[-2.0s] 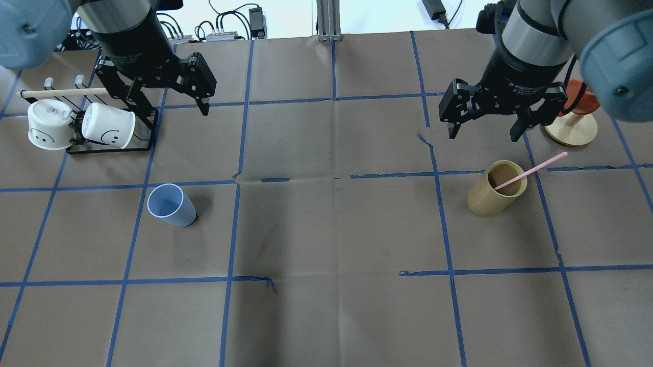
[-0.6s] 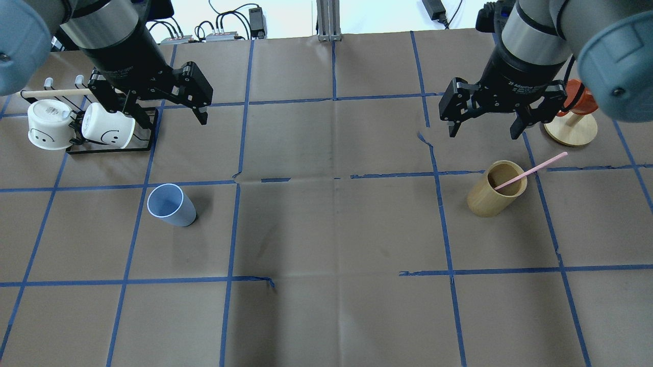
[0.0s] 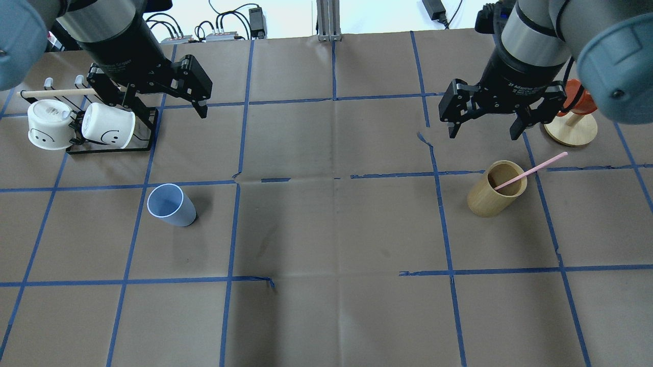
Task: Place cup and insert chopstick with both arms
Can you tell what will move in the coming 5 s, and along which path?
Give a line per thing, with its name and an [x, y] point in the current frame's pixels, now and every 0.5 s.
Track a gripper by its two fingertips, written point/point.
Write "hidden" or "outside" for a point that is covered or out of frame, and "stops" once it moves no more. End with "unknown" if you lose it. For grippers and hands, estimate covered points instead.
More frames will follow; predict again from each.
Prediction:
light blue cup: [171, 205] [171, 205] [171, 205] [171, 205] [171, 205] [192, 193] [224, 175] [255, 158] [295, 158] [336, 162] [334, 161]
robot's left gripper: [149, 118]/[202, 114] [121, 128]/[170, 123] [114, 163]/[156, 158] [123, 187]/[161, 181] [134, 202]/[168, 196] [148, 207]/[164, 204] [160, 197]/[162, 197] [220, 159]/[222, 159] [299, 163]/[301, 162] [319, 164]/[323, 163] [304, 160]/[332, 153]
robot's right gripper: [454, 133]/[510, 135] [453, 132]/[509, 134] [453, 132]/[509, 134] [453, 132]/[509, 134] [453, 132]/[509, 134] [453, 132]/[509, 134] [453, 132]/[508, 135] [455, 133]/[510, 131] [479, 131]/[525, 117] [502, 143]/[534, 117] [519, 154]/[544, 125]

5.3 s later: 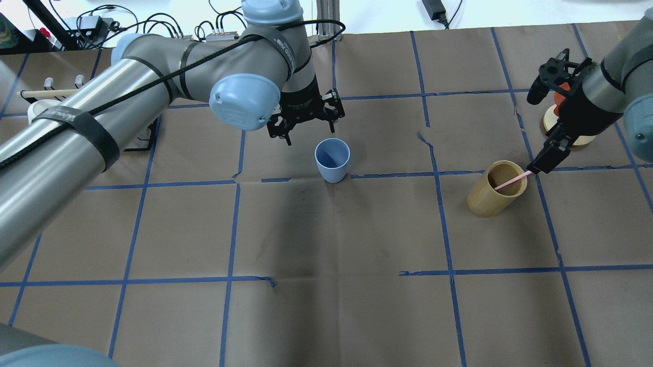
pink chopstick: [527, 173] [527, 173] [527, 174] [527, 176] [527, 178] [528, 178] [532, 173] [541, 160] [550, 137] [502, 122] [439, 127]
robot's left gripper: [289, 140]/[328, 129] [232, 105]/[279, 98] [170, 103]/[220, 97] [163, 121]/[212, 116] [155, 128]/[206, 122] [139, 130]/[192, 126] stops
robot's right gripper: [532, 168]/[552, 137] [541, 172]/[554, 140] [542, 175]/[551, 148] [541, 181]/[550, 157] [544, 183]/[551, 165] [545, 180]/[548, 172] [555, 173]/[556, 170] [573, 158]/[575, 155] [599, 127]/[601, 124] [540, 115]/[544, 112] [457, 124]/[461, 122]

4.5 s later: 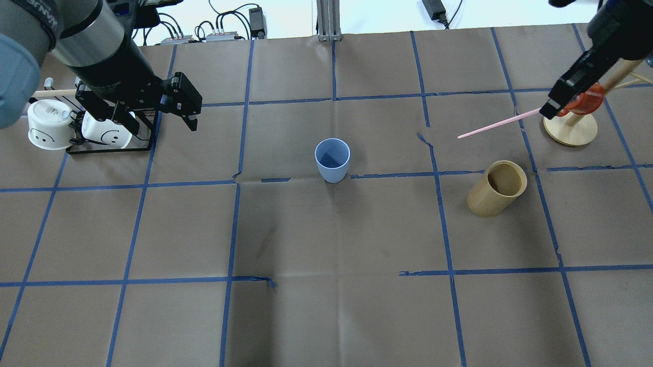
pink chopstick: [506, 121] [443, 127] [383, 133] [358, 141] [352, 150] [346, 150] [342, 141] [343, 136] stops
robot's right gripper: [546, 114]/[549, 112] [461, 124]/[465, 121] [401, 134]/[405, 131] [364, 138]/[368, 136] [364, 147]/[368, 145] [361, 146]/[366, 143] [357, 143]/[366, 138] [380, 132]/[417, 115] [450, 115]/[503, 109] [461, 122]/[518, 123] [452, 135]/[508, 135]

